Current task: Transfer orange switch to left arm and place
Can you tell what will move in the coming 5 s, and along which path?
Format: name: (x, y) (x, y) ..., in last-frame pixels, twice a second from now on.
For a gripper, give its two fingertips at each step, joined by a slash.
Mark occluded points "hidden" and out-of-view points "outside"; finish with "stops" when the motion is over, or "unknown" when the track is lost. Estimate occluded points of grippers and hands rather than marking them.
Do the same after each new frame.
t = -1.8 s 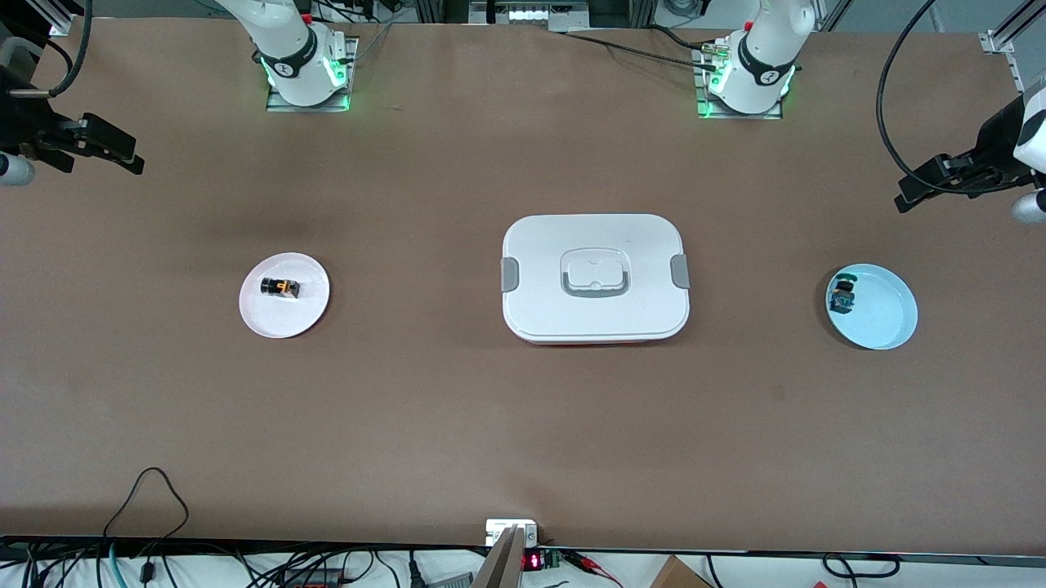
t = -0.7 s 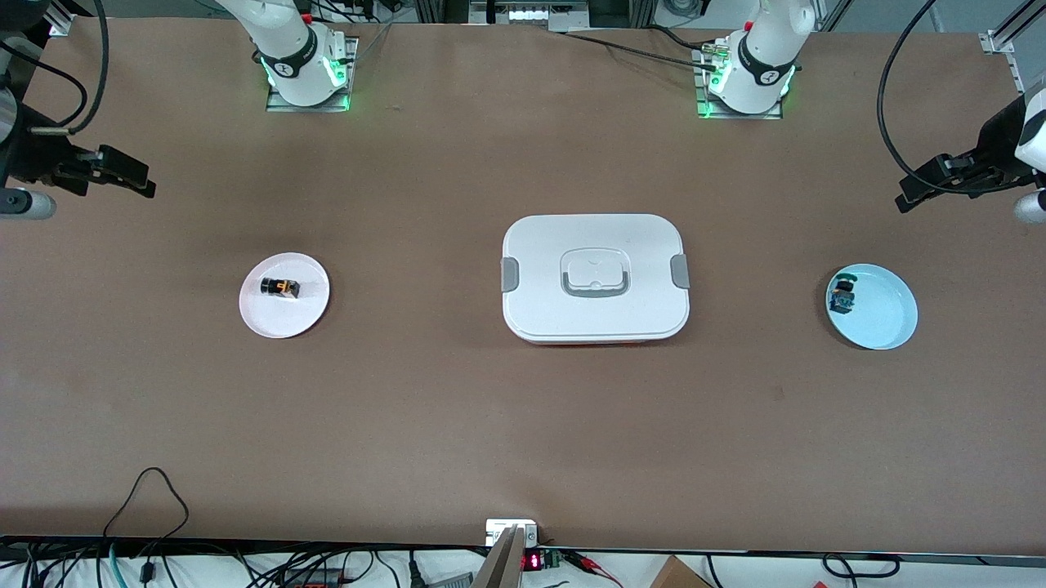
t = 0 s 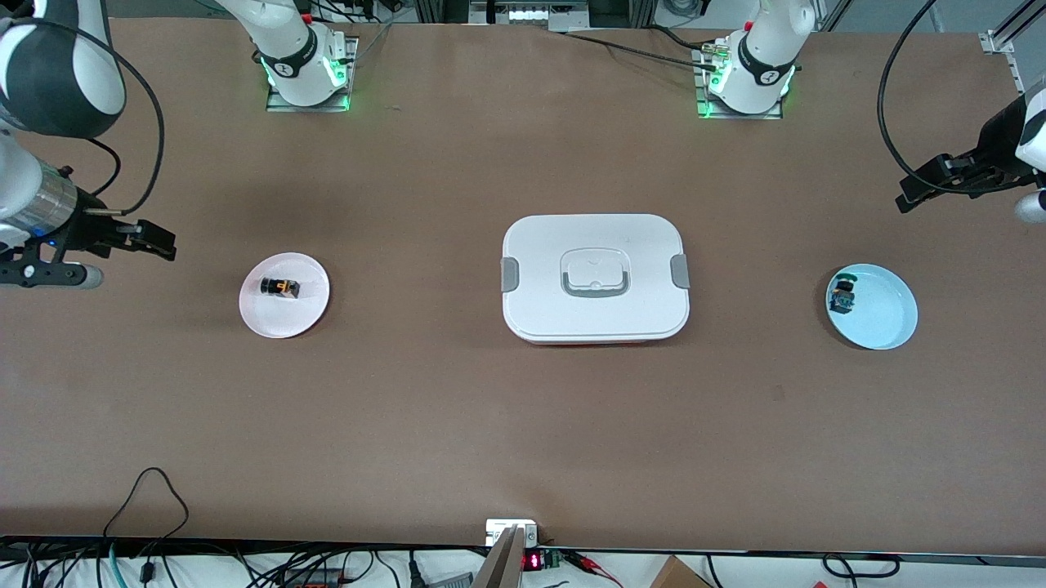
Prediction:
robot's left gripper: (901, 207)/(965, 194) (908, 217)/(972, 204) (914, 218)/(977, 205) (922, 219)/(985, 205) (925, 210)/(990, 197) (941, 191)/(1011, 175) (933, 202)/(1000, 185) (929, 204)/(995, 188) (930, 209)/(994, 193) stops
robot's right gripper: (111, 253)/(170, 255) (135, 270)/(191, 271) (158, 290)/(211, 291) (191, 289)/(240, 289) (218, 290)/(264, 288) (239, 289)/(285, 287) (244, 288)/(288, 286) (249, 286)/(293, 284) (252, 287)/(295, 284) stops

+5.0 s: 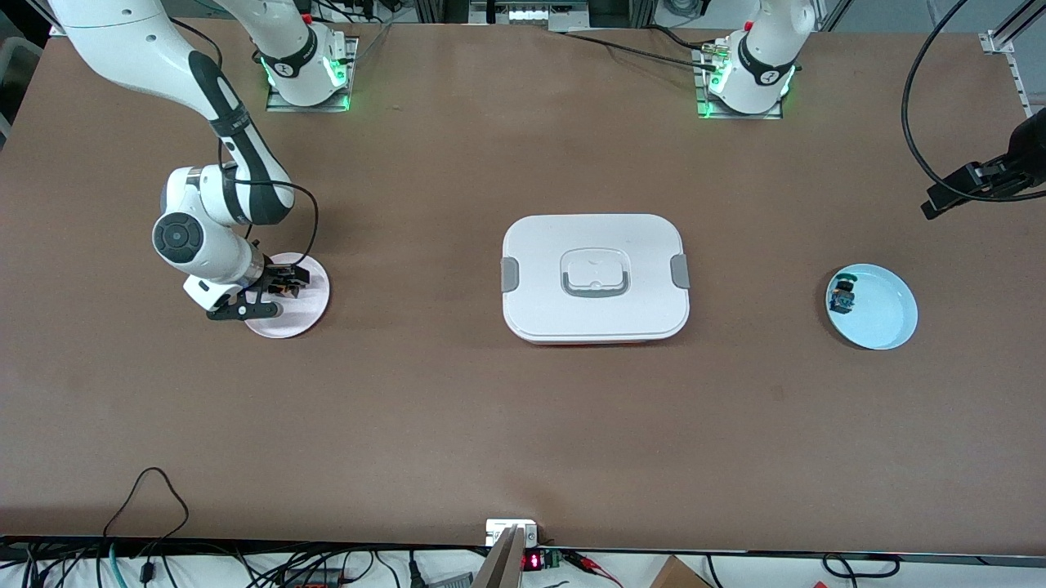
orange and black switch: (279, 287) (279, 287) (277, 287) (271, 289) (262, 291) (264, 285) (307, 248) (385, 186) (455, 143) (508, 121) (542, 124)
robot's left gripper: (927, 213)/(991, 197) (926, 214)/(990, 199) (926, 214)/(990, 199) (926, 214)/(990, 199) (926, 214)/(990, 199) (926, 215)/(989, 199) (926, 215)/(989, 199) (925, 216)/(988, 200) (932, 216)/(996, 201) (953, 211)/(1021, 194) (902, 157)/(951, 150)
robot's right gripper: (258, 287)/(300, 284) (264, 287)/(295, 285) (263, 288)/(295, 286) (253, 289)/(287, 287) (234, 300)/(271, 293) (235, 292)/(276, 279) (281, 260)/(324, 234) (368, 205)/(402, 166) (451, 167)/(472, 118) (508, 140)/(515, 87) (547, 157)/(547, 104)

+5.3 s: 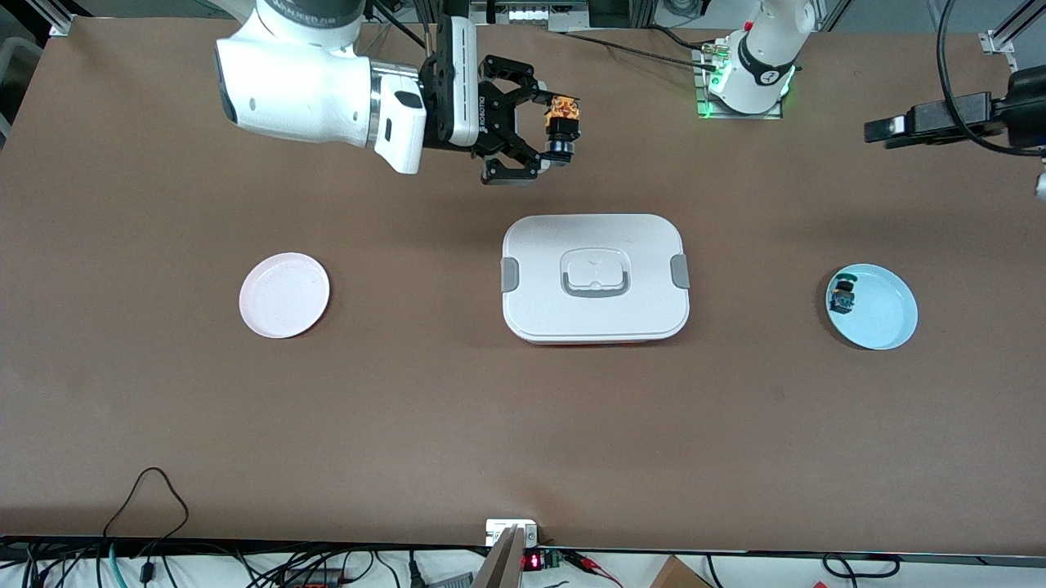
orange and black switch: (561, 129) (576, 137) (579, 138) (579, 140) (579, 140) (580, 139) (584, 136) (593, 136) (654, 152) (783, 199) (882, 232)
robot's left gripper: (865, 133)/(883, 141) (775, 176)/(761, 175) (655, 187)/(653, 186) (602, 169)/(607, 173) (576, 146)/(588, 153) (569, 137)/(580, 143) (579, 134)/(583, 137) (586, 134)/(590, 136) (645, 152)/(646, 152) (775, 202)/(784, 201) (881, 233)/(897, 232)
robot's right gripper: (567, 158)/(565, 105) (586, 165)/(582, 112) (590, 167)/(587, 113) (591, 168)/(589, 113) (593, 166)/(591, 111) (593, 166)/(591, 111) (595, 165)/(593, 109) (594, 167)/(593, 105) (585, 180)/(584, 108) (522, 220)/(521, 148) (411, 251)/(405, 183)

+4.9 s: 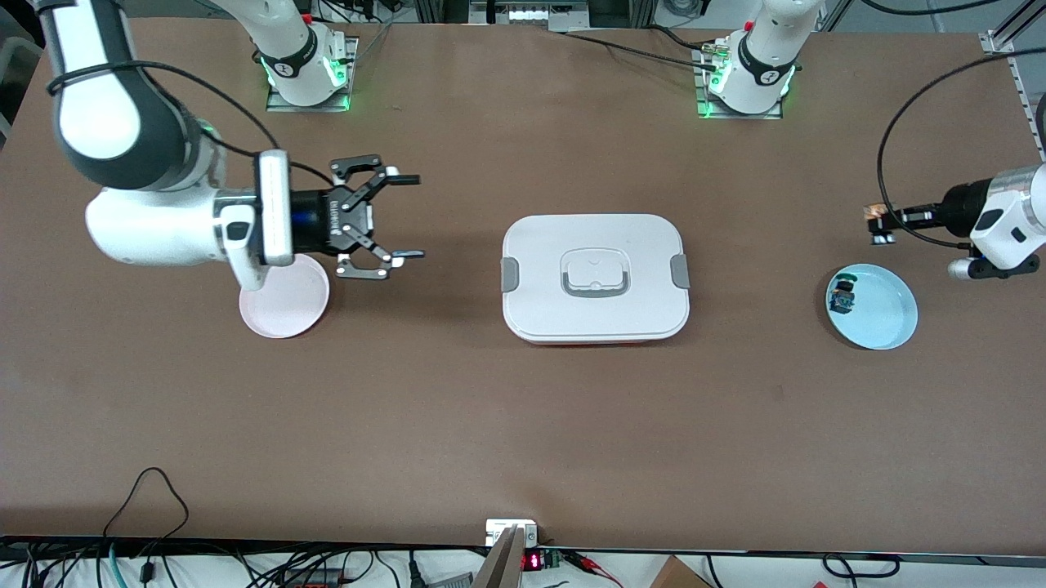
orange and black switch: (879, 224) (895, 271) (891, 296) (888, 303) stops
robot's left gripper: (869, 226)/(885, 225) (887, 272)/(906, 271) (884, 297)/(902, 298) (880, 308)/(898, 309) (880, 308)/(898, 308) (879, 307)/(897, 308) (876, 307)/(902, 308) (876, 310)/(911, 311) (891, 309)/(946, 311) (909, 300)/(974, 303) (909, 294)/(979, 298)
robot's right gripper: (426, 249)/(421, 181) (375, 251)/(369, 187) (354, 245)/(358, 187) (313, 246)/(337, 205) (249, 250)/(290, 223) (175, 233)/(229, 217) (82, 218)/(146, 212) (79, 205)/(145, 201) (82, 176)/(147, 173) (67, 168)/(134, 167) (59, 166)/(128, 166)

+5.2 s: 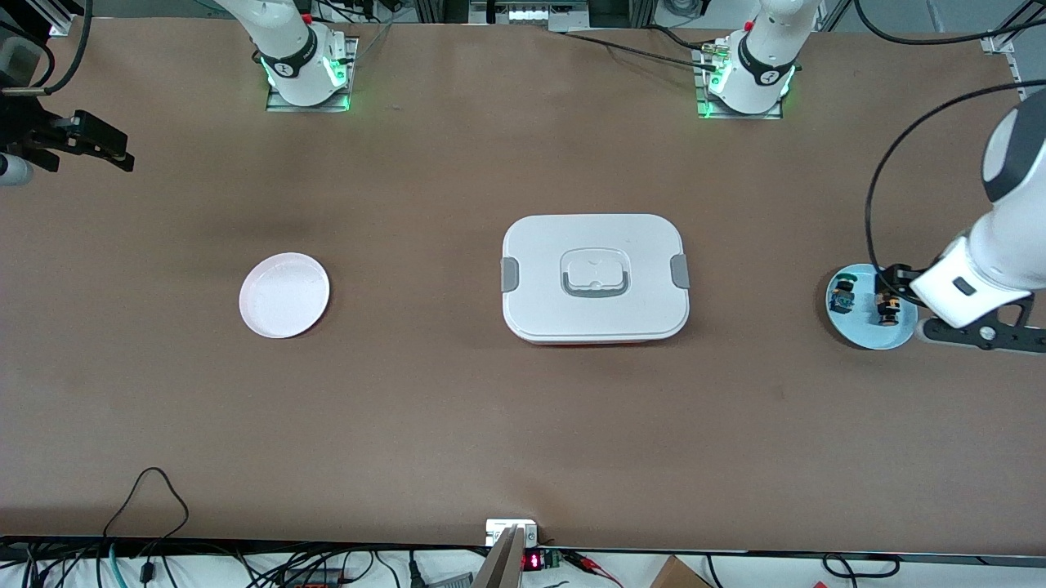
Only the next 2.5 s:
robot's left gripper: (889, 294)/(959, 301) (852, 256)/(921, 261) (903, 243)/(968, 244) (888, 223)/(952, 223) (883, 222)/(947, 221) (905, 225)/(969, 221)

